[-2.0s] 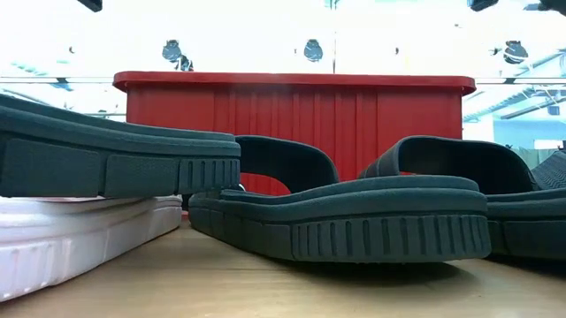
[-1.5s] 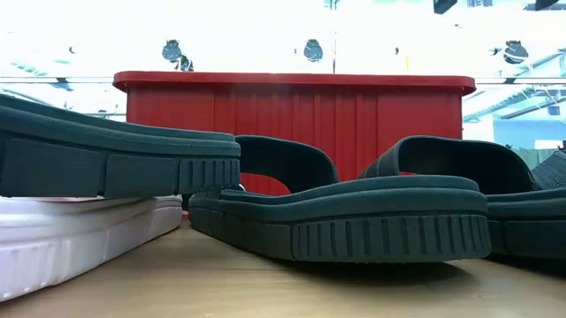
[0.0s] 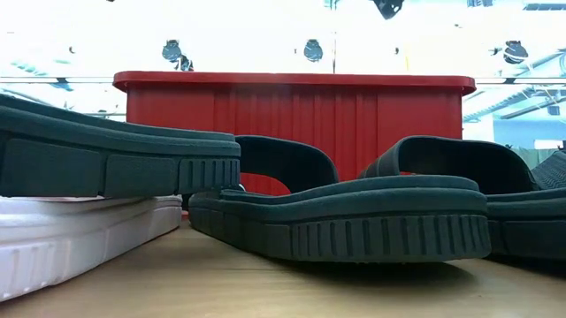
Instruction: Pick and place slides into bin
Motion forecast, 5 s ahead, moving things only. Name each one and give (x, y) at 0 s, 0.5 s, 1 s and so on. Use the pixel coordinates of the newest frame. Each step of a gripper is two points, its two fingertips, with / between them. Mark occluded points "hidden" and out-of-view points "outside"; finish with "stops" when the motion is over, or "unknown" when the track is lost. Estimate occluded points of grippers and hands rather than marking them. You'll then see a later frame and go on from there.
left gripper: outside outside outside outside (15, 40)/(42, 60) (37, 52)/(64, 70) (57, 83)/(82, 99) (70, 119)/(91, 130) (72, 133)/(89, 141) (64, 135)/(77, 140) (56, 137)/(66, 140)

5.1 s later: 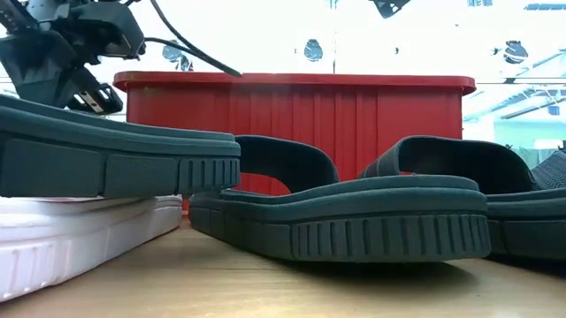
black sneaker: (143, 166) (143, 97) (143, 28) (177, 2) (190, 22) hidden hidden hidden hidden hidden hidden
left gripper: (55, 137)/(64, 140) outside outside outside (193, 5)/(200, 7) (204, 51)/(210, 51) (213, 86)/(218, 86) (217, 107)/(222, 107) (221, 128)/(226, 128) (221, 132)/(228, 132) (218, 134)/(231, 134)

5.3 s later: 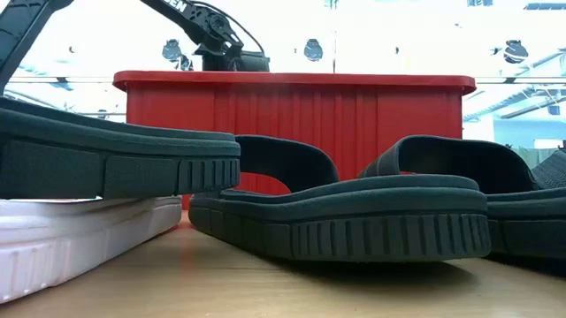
black knit sneaker: (553, 187) (553, 187) (553, 187) (553, 187) (553, 187) (553, 187) (553, 188) (554, 190) (554, 189) (546, 150) (516, 82)
left gripper: (215, 134)/(233, 134) (200, 101)/(210, 99) (174, 36)/(179, 29) (172, 10)/(176, 8) (175, 5)/(180, 4) stops
right gripper: outside outside outside outside outside outside outside (554, 177)/(564, 175) (548, 185)/(560, 185) (544, 138)/(553, 138) (539, 104)/(548, 104)

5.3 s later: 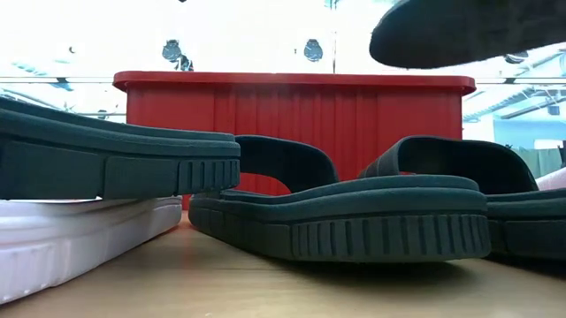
black knit sneaker: (482, 22) (439, 4) (425, 2) (416, 2) (407, 3) (395, 1) (391, 0) (356, 20) (311, 45) (267, 71) hidden
left gripper: (182, 2)/(186, 0) outside outside outside outside outside outside outside outside (232, 67)/(238, 65) (228, 84)/(234, 83)

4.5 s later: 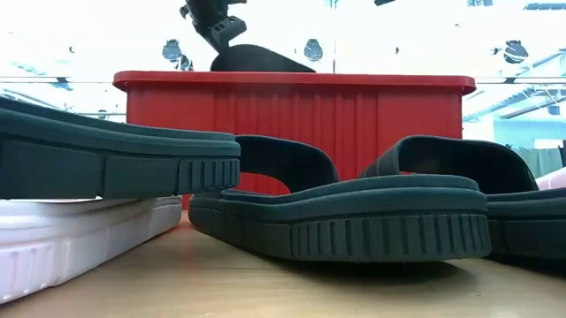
left gripper: (232, 67)/(238, 65) (228, 84)/(234, 83) (224, 100)/(230, 100) (220, 111)/(227, 111) (221, 117)/(228, 117) (222, 125)/(233, 125) (216, 120)/(235, 120) (214, 107)/(235, 106) (214, 86)/(234, 85) (217, 85)/(236, 83) (223, 108)/(242, 105)

